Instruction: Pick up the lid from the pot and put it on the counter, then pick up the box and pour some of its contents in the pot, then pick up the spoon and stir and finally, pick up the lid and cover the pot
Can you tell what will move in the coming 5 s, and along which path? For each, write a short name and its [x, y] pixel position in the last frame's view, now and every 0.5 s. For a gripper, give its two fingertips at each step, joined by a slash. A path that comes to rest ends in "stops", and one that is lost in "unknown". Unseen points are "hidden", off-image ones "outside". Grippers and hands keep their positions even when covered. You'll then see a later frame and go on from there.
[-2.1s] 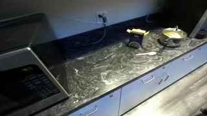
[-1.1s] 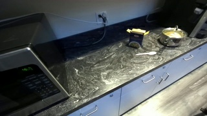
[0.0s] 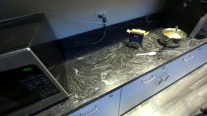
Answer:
glass pot lid: [174, 33] [174, 33] [174, 33] [174, 33] [174, 33] [174, 33] [174, 30] [174, 26] [172, 25] [162, 33] [157, 36]
gripper: [200, 15]/[182, 11] [185, 19]/[170, 18] [186, 21]/[171, 21] [185, 24]/[171, 23] [181, 27]/[171, 26] [177, 28]/[175, 27] [177, 26]/[175, 26] [181, 16]/[179, 16] [177, 16]/[175, 16] [166, 23]/[164, 23] [165, 25]/[163, 25]

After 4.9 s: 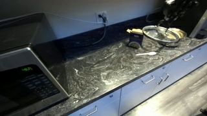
glass pot lid: [161, 34] [146, 44] [129, 54] [125, 57] [122, 61] [121, 63] stops
gripper: [166, 24]/[164, 24] [151, 34]/[148, 34] [132, 46]/[130, 47] [125, 52]/[124, 53] [123, 55]/[121, 56] [122, 56]/[120, 57] [123, 58]/[121, 58] [124, 55]/[118, 57] [140, 37]/[127, 38] [162, 22]/[147, 21] [169, 24]/[153, 21]

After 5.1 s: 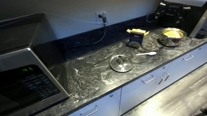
gripper: [172, 25]/[156, 22] [174, 31]/[160, 26] [177, 31]/[164, 25] [174, 35]/[163, 30] [168, 36]/[159, 31] [161, 35]/[159, 31] [153, 34]/[154, 30] [151, 37]/[152, 33] [150, 39]/[152, 35] [149, 41]/[150, 37] [147, 43]/[148, 39]

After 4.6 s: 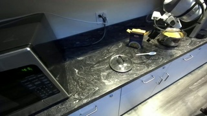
blue pasta box: [136, 39] [136, 39] [136, 39] [136, 39] [136, 39] [136, 38] [136, 38] [136, 37] [137, 35] [145, 30] [158, 26]
gripper: [148, 41]/[149, 37] [146, 44]/[148, 39] [144, 45]/[146, 41] [143, 45]/[144, 41] [141, 46]/[143, 41] [140, 46]/[142, 41] [139, 46]/[140, 43] [139, 44]/[139, 43] [139, 42]/[140, 40] [148, 37]/[148, 35] [163, 31]/[162, 29]

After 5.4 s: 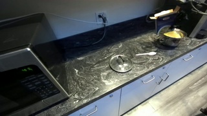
blue pasta box: [166, 23] [170, 23] [173, 22] [179, 20] [186, 18] [190, 19] [192, 21] [193, 23] [194, 24] stops
gripper: [171, 29]/[169, 27] [178, 27]/[176, 25] [178, 27]/[177, 25] [186, 24]/[184, 22] [196, 20]/[195, 18] [203, 18]/[201, 16] [203, 18]/[201, 16] [204, 17]/[201, 15] [206, 16]/[203, 14] outside/[204, 14] outside/[205, 14]

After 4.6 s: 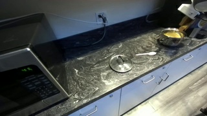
blue pasta box: [194, 26] [194, 26] [193, 26] [192, 25] [192, 25] [193, 25] [193, 25] [194, 26] [195, 26] [194, 23] [190, 17]
gripper: outside/[205, 14] outside/[205, 14] [206, 15]/[204, 12] [206, 14]/[204, 12] outside/[204, 10] outside/[204, 9] outside/[205, 9] outside outside outside/[206, 16] [205, 17]/[203, 14]

